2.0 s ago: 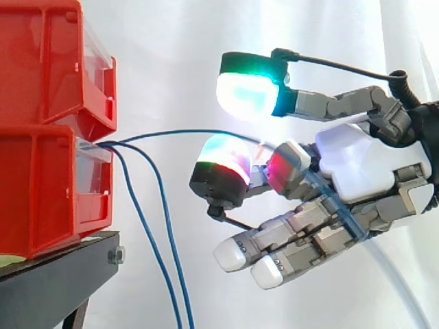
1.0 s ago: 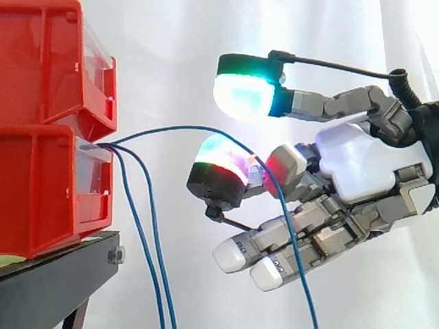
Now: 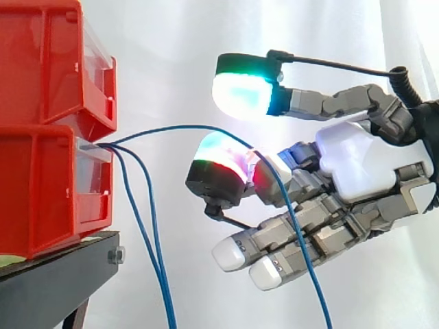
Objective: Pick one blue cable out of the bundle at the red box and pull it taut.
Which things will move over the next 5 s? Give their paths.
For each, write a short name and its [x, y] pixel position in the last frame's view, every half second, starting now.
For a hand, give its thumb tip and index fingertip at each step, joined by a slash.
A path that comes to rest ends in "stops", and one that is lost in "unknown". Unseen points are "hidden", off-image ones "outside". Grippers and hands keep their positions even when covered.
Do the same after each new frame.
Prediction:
blue cable: [253, 149] [252, 145] [253, 146] [253, 145] [253, 143] [258, 171] [259, 172] [266, 166] [270, 163] [271, 159] [273, 151]
five-fingered robot hand: [228, 106]/[213, 144] [229, 104]/[212, 139] [239, 101]/[212, 139] [242, 109]/[212, 139] [240, 111]/[211, 138] [245, 141]/[221, 165] [245, 137]/[221, 165] [244, 137]/[221, 165] [242, 139]/[222, 167] [240, 136]/[221, 165] [236, 128]/[218, 159]

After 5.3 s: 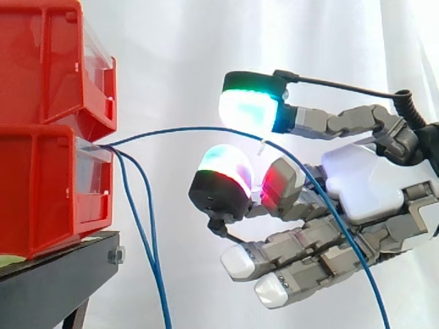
blue cable: [274, 145] [279, 129] [280, 114] [269, 107] [259, 101] [259, 102] [258, 102] [255, 101] [250, 99] [252, 101] [246, 104]
five-fingered robot hand: [235, 123]/[217, 156] [236, 98]/[216, 135] [238, 80]/[215, 117] [240, 85]/[213, 109] [242, 88]/[211, 103] [243, 82]/[212, 103] [244, 75]/[212, 103] [245, 78]/[211, 102] [244, 88]/[210, 99] [241, 91]/[211, 100] [241, 95]/[211, 101]

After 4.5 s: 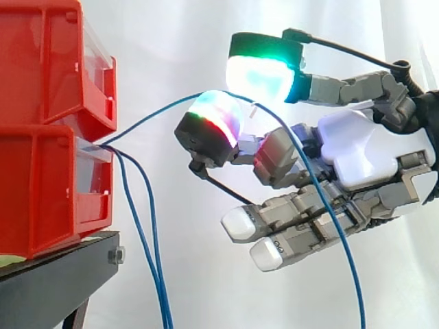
blue cable: [252, 101] [246, 104] [251, 101] [256, 98] [258, 95] [257, 90] [258, 88] [260, 86] [253, 85] [244, 85] [239, 83]
five-fingered robot hand: [241, 91]/[211, 100] [241, 95]/[211, 101] [240, 86]/[213, 100] [240, 77]/[214, 99] [240, 73]/[215, 96] [241, 77]/[217, 90] [241, 68]/[217, 90] [242, 59]/[217, 90] [247, 69]/[218, 86] [247, 74]/[219, 85] [245, 76]/[219, 86]

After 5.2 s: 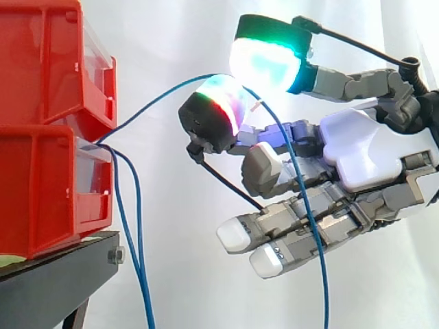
blue cable: [237, 82] [237, 82] [241, 85] [249, 94] [254, 104] [250, 123] [252, 137] [251, 155] [250, 174] [254, 179] [264, 175]
five-fingered robot hand: [244, 77]/[219, 86] [242, 75]/[218, 85] [240, 75]/[218, 86] [237, 79]/[220, 88] [235, 83]/[220, 94] [235, 93]/[219, 118] [238, 105]/[222, 137] [242, 129]/[229, 161] [247, 152]/[236, 185] [249, 170]/[238, 188] [251, 167]/[242, 179]

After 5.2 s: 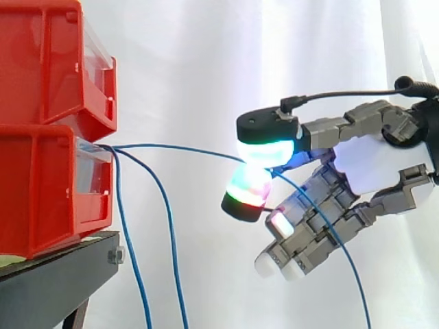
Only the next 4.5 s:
blue cable: [269, 171] [280, 154] [280, 146] [281, 161] [277, 191] [263, 214] [246, 173] [243, 162] stops
five-fingered robot hand: [252, 162]/[245, 173] [273, 147]/[268, 162] [273, 139]/[271, 154] [279, 155]/[278, 171] [285, 188]/[284, 204] [298, 232]/[292, 247] [293, 202]/[280, 215] [291, 192]/[276, 205] stops

